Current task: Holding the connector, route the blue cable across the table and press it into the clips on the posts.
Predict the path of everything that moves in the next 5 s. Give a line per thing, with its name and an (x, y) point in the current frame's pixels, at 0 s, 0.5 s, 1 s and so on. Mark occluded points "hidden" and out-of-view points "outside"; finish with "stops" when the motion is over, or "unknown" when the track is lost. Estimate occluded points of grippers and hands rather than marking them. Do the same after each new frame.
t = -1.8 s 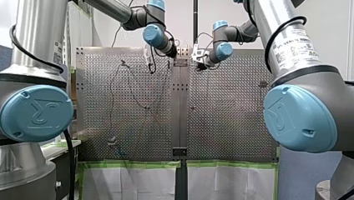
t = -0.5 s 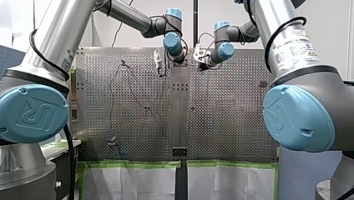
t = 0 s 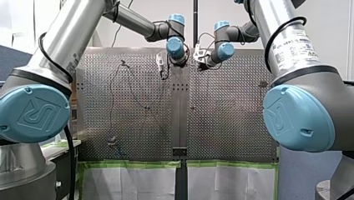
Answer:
blue cable with connector: (145, 91) (145, 91) (145, 91) (145, 91) (145, 91) (145, 92) (147, 93) (149, 94) stops
robot's left gripper: (182, 61) (183, 65) (182, 70) (182, 70) (179, 68) (181, 74) (183, 81) (184, 89) (182, 109) (180, 122) (182, 118)
robot's right gripper: (200, 67) (200, 67) (200, 67) (200, 67) (199, 73) (201, 83) (203, 92) (207, 102) (208, 104) stops

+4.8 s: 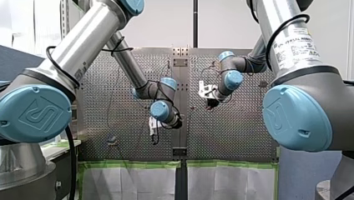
robot's left gripper: (180, 122) (182, 111) (185, 113) (183, 110) (182, 108) (183, 109) (183, 109) (187, 104) (200, 99) (203, 108) (206, 103)
robot's right gripper: (209, 105) (210, 107) (212, 107) (216, 110) (219, 107) (221, 106) (221, 106) (222, 106) (224, 107) (227, 106) (227, 106)

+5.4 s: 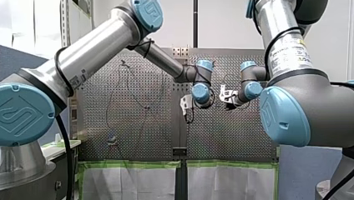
blue cable with connector: (157, 95) (157, 95) (157, 96) (157, 95) (157, 95) (158, 94) (158, 92) (159, 90) stops
robot's left gripper: (207, 103) (206, 105) (207, 115) (209, 110) (208, 111) (208, 107) (209, 92) (209, 81) (206, 64) (204, 69) (208, 68)
robot's right gripper: (227, 106) (227, 106) (227, 106) (227, 106) (226, 105) (226, 100) (226, 83) (228, 70) (227, 54) (228, 58) (228, 62)

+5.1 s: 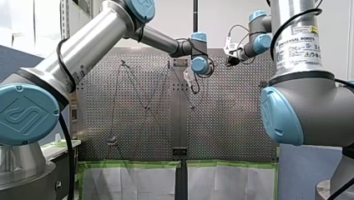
robot's left gripper: (209, 69) (206, 68) (207, 70) (205, 68) (203, 67) (206, 69) (206, 72) (208, 66) (203, 55) (196, 44) (192, 53)

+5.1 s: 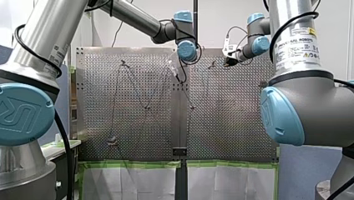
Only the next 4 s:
robot's left gripper: (192, 54) (190, 63) (190, 70) (188, 95) (185, 118) (179, 132) stops

